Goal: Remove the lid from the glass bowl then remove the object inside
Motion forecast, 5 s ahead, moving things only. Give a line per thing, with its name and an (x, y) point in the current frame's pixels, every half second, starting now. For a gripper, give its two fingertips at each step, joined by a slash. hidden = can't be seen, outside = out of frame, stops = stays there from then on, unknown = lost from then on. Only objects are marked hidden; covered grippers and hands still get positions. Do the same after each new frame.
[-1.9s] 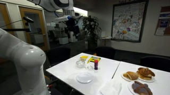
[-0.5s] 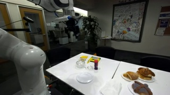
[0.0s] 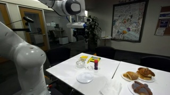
gripper: (87, 42)/(78, 41) (87, 47)/(79, 46) (86, 50)/(78, 49) (87, 51)/(79, 50) (86, 54)/(79, 54) (86, 56)/(80, 56) (84, 56)/(78, 56) (83, 56)/(77, 56) (82, 58)/(76, 58) (83, 58)/(76, 59) (83, 59)/(77, 59)

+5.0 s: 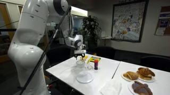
clear glass lid: (80, 62) (80, 62) (80, 62) (80, 62) (81, 60) (87, 59) (92, 60) (91, 61) (91, 63) stops
gripper: (83, 59)/(77, 59) (81, 60)/(79, 60) (81, 59)/(80, 59) (81, 59)/(80, 59) (82, 57)/(81, 57) (89, 56)/(88, 56) (93, 57)/(92, 57) (93, 57)/(92, 58) (93, 59)/(92, 59) (92, 58)/(90, 58) (84, 50)/(79, 49)

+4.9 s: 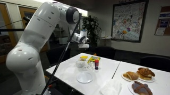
gripper: (85, 50)/(80, 50) (80, 52)/(74, 51) (79, 55)/(73, 55) (80, 56)/(74, 56) (82, 56)/(76, 57) (82, 58)/(78, 58) (82, 61)/(79, 61) (83, 63)/(80, 63) (83, 64)/(79, 64) (83, 63)/(78, 64) (82, 64)/(80, 64)

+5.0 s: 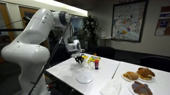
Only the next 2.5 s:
small white wrapped candy: (80, 64) (81, 62) (81, 60) (79, 58) (73, 60) (73, 67)
gripper: (82, 64)/(80, 64) (82, 64)/(81, 64) (82, 61)/(82, 61) (81, 57)/(80, 57) (73, 59)/(73, 59) (71, 65)/(71, 65)

